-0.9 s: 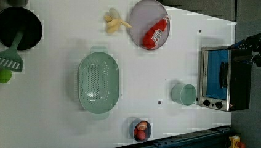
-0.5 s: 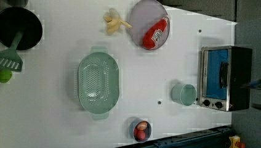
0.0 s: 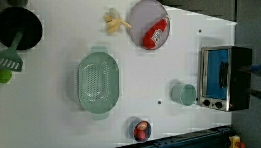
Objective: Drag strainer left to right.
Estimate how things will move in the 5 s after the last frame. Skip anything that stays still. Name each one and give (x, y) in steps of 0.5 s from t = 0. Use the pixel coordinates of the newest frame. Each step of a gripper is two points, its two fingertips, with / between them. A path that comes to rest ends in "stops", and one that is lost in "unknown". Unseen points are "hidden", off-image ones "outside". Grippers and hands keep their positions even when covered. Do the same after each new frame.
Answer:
green oval strainer: (99, 83) (99, 83) (99, 83) (99, 83) (101, 83) (103, 83) (104, 83) (122, 79) (139, 77) (154, 75) (162, 75)
black robot gripper: (237, 69)/(246, 91) (167, 79)/(178, 101) (120, 79)/(129, 101) (112, 70)/(117, 93) (108, 72)/(113, 94) (105, 74)/(109, 95) (107, 74)/(110, 94) (128, 70)/(129, 89) (142, 69)/(143, 87) (157, 67)/(157, 84) (166, 66)/(168, 83)

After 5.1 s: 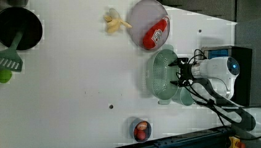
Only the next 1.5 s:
black robot gripper: (168, 65)/(170, 82) (173, 61)/(178, 77) (202, 46)/(209, 63) (228, 34)/(237, 50)

